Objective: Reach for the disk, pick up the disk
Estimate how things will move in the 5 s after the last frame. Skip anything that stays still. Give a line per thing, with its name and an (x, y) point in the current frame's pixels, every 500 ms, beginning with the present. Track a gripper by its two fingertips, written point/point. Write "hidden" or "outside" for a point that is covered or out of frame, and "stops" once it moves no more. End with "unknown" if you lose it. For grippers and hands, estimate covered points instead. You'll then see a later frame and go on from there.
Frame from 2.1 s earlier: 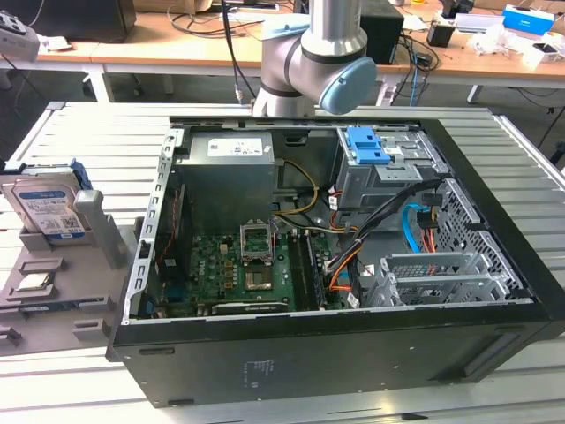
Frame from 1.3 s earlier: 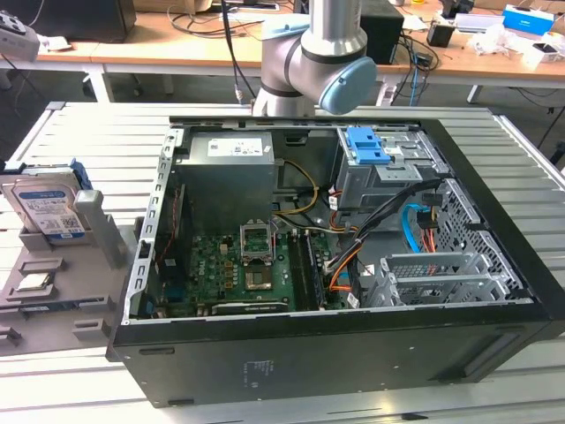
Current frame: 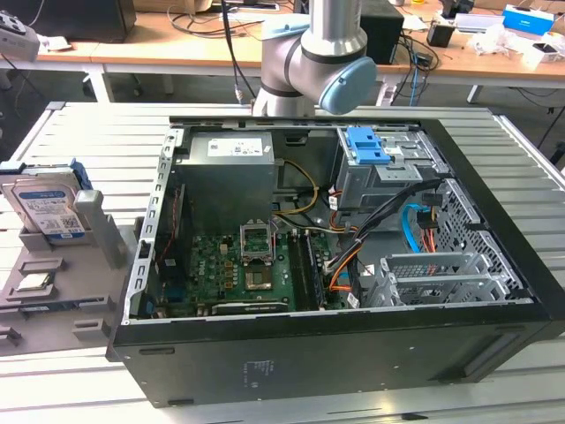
robot gripper: outside outside (7, 154)/(0, 171) (9, 153)/(1, 173) (13, 152)/(3, 175) (16, 154)/(5, 177) (18, 157)/(7, 180) (21, 160)/(9, 182) (24, 164)/(11, 185) (28, 170)/(15, 190) (30, 176)/(19, 197)

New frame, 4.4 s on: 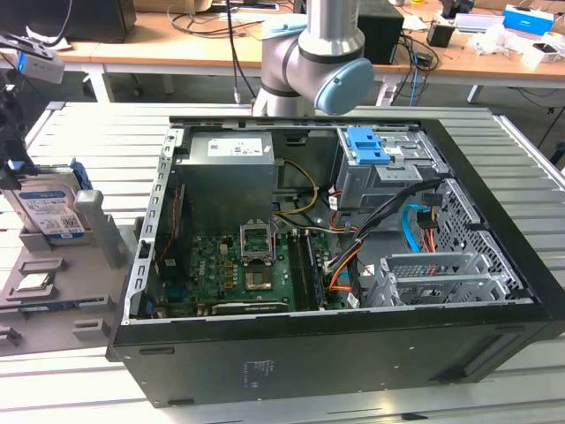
robot gripper: (27, 169)/(14, 189) (30, 175)/(18, 195) (32, 180)/(21, 200) (34, 183)/(23, 203) (32, 185)/(23, 203) (31, 187)/(24, 202) (30, 189)/(24, 202) (29, 192)/(25, 201) (27, 188)/(23, 197) (26, 184)/(21, 194) (24, 180)/(19, 190)

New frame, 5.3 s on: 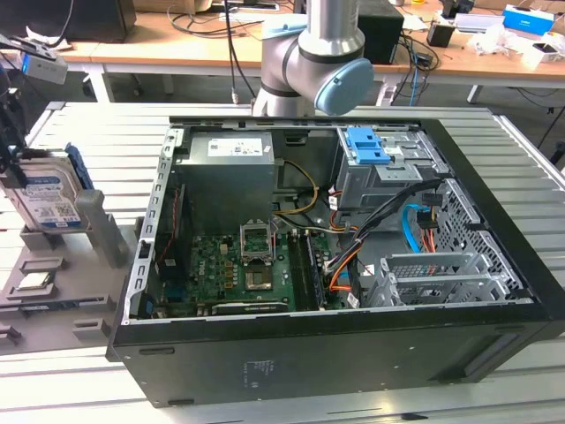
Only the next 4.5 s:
hard disk in blue caddy: (49, 192) (47, 185) (45, 177) (43, 171) (40, 162) (38, 153) (35, 142) (32, 132) (28, 122) (25, 114)
robot gripper: (23, 178)/(18, 187) (19, 171)/(14, 181) (16, 162)/(11, 172) (13, 155)/(8, 163) (10, 145)/(5, 155) (6, 135)/(2, 145) (3, 123)/(0, 132) outside outside outside

